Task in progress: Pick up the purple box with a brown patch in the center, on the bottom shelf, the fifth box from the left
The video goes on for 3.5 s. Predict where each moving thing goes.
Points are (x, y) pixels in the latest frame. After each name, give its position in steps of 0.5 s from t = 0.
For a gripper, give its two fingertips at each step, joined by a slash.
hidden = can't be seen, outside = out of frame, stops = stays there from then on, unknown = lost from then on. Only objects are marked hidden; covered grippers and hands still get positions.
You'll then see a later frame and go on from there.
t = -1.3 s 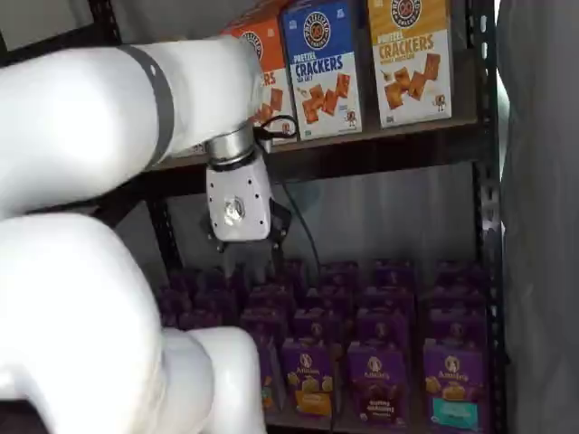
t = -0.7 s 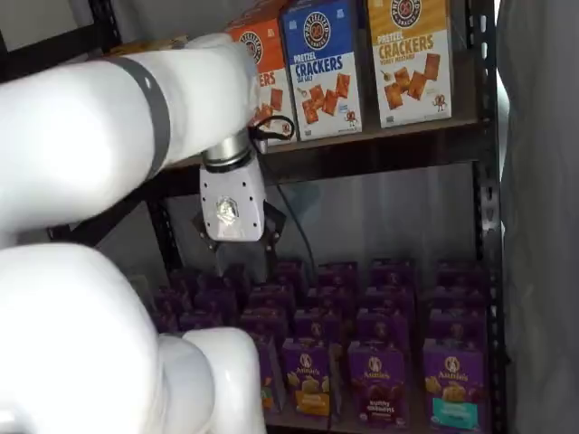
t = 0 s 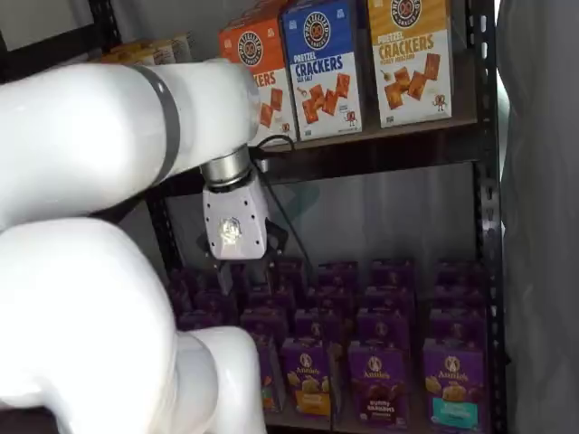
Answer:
gripper: (230, 286)/(274, 286) (245, 313)/(287, 314) (263, 334)/(303, 334) (278, 350)/(316, 351) (288, 360)/(326, 362) (302, 366)/(339, 366) (313, 372)/(350, 373) (318, 371)/(354, 371)

